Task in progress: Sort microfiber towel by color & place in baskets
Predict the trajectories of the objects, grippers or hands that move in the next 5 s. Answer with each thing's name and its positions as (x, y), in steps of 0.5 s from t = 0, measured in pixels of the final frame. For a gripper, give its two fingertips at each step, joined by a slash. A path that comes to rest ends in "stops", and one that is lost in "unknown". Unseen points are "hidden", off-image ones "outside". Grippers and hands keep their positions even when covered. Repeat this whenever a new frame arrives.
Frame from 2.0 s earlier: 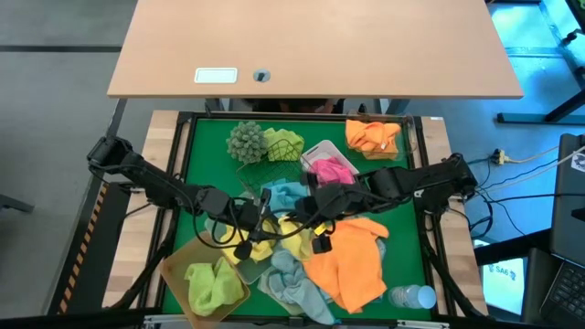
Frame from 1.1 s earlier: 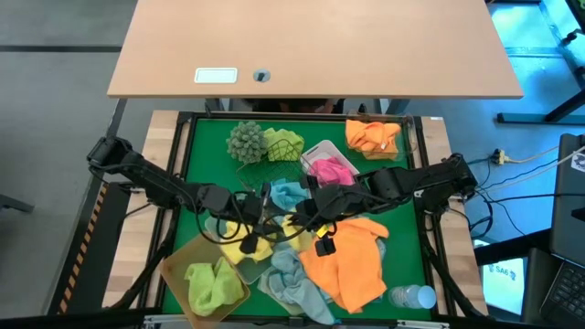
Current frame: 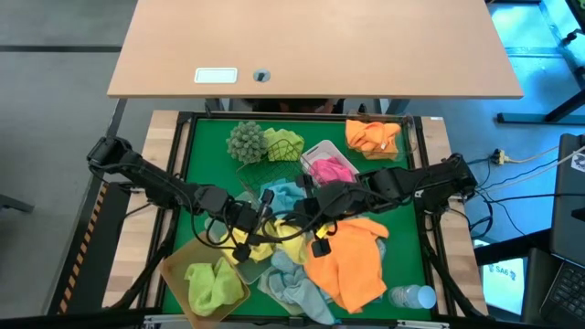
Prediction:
yellow towel: (284, 240) (276, 241) (250, 234) stops
orange towel: (347, 262) (347, 262) (347, 262) (347, 262) (347, 263) (346, 264) (346, 265) (346, 265) (343, 253) (343, 228) (359, 182)
robot's left gripper: (289, 231)/(285, 243) (282, 236)/(282, 237) (245, 227)/(244, 228) (242, 233)/(242, 234) (243, 232)/(242, 237) stops
robot's right gripper: (281, 222)/(281, 221) (287, 230)/(285, 221) (317, 234)/(315, 219) (329, 246)/(327, 232) (334, 258)/(333, 245) (338, 263)/(338, 251) (339, 262)/(340, 252) (338, 258)/(338, 257) (333, 244)/(333, 244) (334, 194)/(334, 194) (359, 143)/(359, 143)

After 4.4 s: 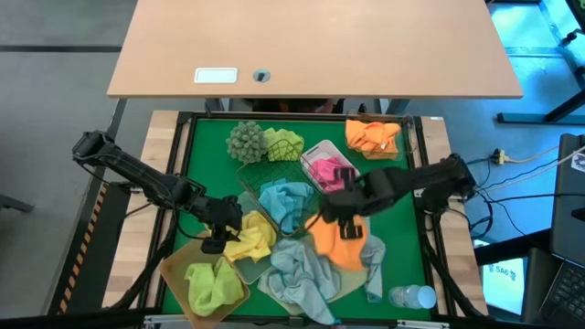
orange towel: (339, 238) (356, 191) (373, 145) (386, 111) (383, 125) (381, 133) stops
robot's right gripper: (335, 204)/(335, 204) (351, 155)/(351, 155) (398, 96)/(398, 96) (408, 65)/(408, 65) (384, 100)/(384, 100) (377, 122)/(377, 122) (376, 121)/(376, 121) (374, 123)/(378, 119) (377, 115)/(385, 107) (364, 106)/(371, 100) (322, 99)/(327, 91)

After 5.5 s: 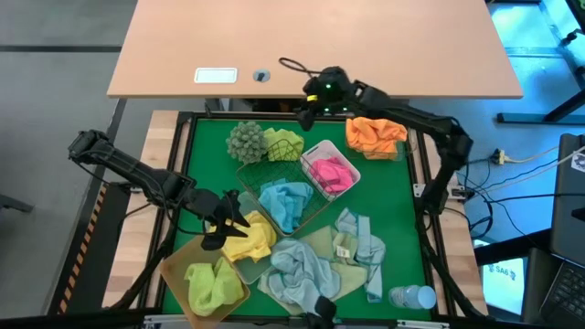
lime green towel: (283, 144) (283, 144) (283, 144) (283, 144) (283, 144) (280, 140) (277, 133) (270, 157) (275, 170) (277, 174) (249, 204)
robot's left gripper: (249, 227)/(247, 236) (250, 227)/(247, 235) (250, 227)/(247, 236) (250, 227)/(247, 236) (250, 227)/(247, 235) (257, 215)/(255, 224) (261, 166)/(265, 175) (260, 149)/(265, 157) (266, 158)/(269, 167) (270, 167)/(270, 168) (266, 186)/(266, 186)
robot's right gripper: (293, 110)/(299, 103) (288, 119)/(294, 112) (293, 132)/(300, 126) (295, 143)/(301, 138) (296, 144)/(297, 144) (290, 123)/(290, 123) (282, 114)/(282, 114) (268, 140)/(268, 140) (264, 156)/(264, 156) (262, 158)/(262, 158) (263, 164)/(263, 158)

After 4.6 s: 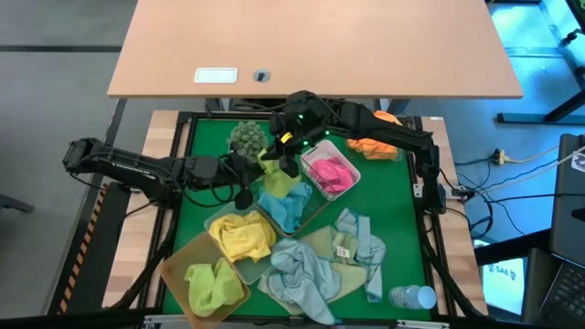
lime green towel: (277, 175) (242, 211) (207, 248) (194, 266) (196, 272) stops
robot's left gripper: (270, 168)/(270, 169) (259, 196)/(259, 196) (199, 247)/(199, 247) (188, 264)/(188, 264) (193, 271)/(193, 271) (197, 265)/(196, 269) (189, 268)/(187, 276) (186, 270)/(184, 278) (184, 270)/(182, 277) (184, 274)/(181, 281) (190, 271)/(189, 278)
robot's right gripper: (262, 158)/(262, 158) (265, 166)/(265, 159) (282, 176)/(283, 167) (284, 177)/(285, 168) (284, 184)/(285, 175) (286, 219)/(286, 208) (291, 259)/(292, 247) (299, 285)/(299, 273) (303, 286)/(301, 273) (306, 288)/(304, 276) (308, 288)/(307, 284)

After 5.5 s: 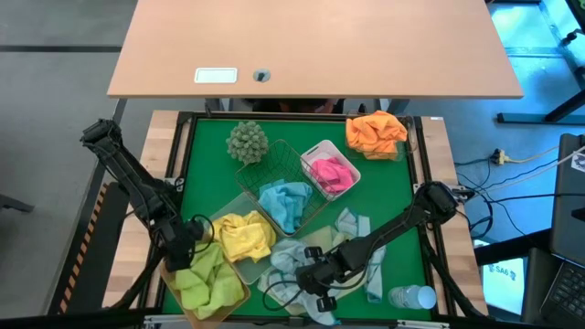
pale blue towel: (301, 279) (294, 279) (286, 235) (277, 181) (288, 181) stops
robot's left gripper: (181, 254)/(182, 261) (187, 258)/(188, 264) (203, 268)/(201, 275) (209, 266)/(208, 272) (217, 265)/(215, 272) (224, 263)/(221, 271) stops
robot's right gripper: (308, 286)/(308, 286) (298, 286)/(298, 286) (284, 246)/(284, 245) (286, 168)/(286, 167) (288, 178)/(288, 178) (296, 185)/(296, 185) (294, 195)/(294, 186) (291, 177)/(292, 163) (302, 160)/(306, 149) (302, 162)/(304, 152) (302, 161)/(302, 159)

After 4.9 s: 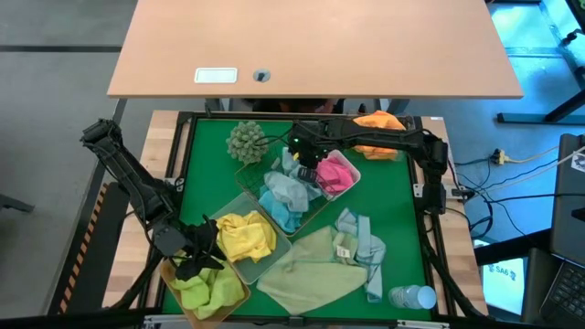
pale green towel: (314, 273) (314, 273) (314, 273) (314, 273) (314, 273) (314, 273) (314, 273) (314, 274) (310, 276) (290, 270) (279, 267)
robot's left gripper: (226, 260)/(223, 268) (226, 260)/(223, 268) (226, 260)/(223, 268) (229, 256)/(227, 263) (229, 255)/(227, 263) (229, 256)/(227, 264) (229, 256)/(227, 264) (229, 256)/(227, 264) (230, 256)/(227, 264) (238, 246)/(236, 254) (249, 231)/(247, 241)
robot's right gripper: (303, 162)/(304, 159) (284, 184)/(284, 184) (282, 198)/(282, 192) (291, 229)/(292, 219) (304, 267)/(303, 253) (310, 273)/(310, 259) (315, 273)/(315, 260) (317, 273)/(316, 265) (315, 271)/(315, 269) (301, 260)/(301, 258) (271, 251)/(271, 249)

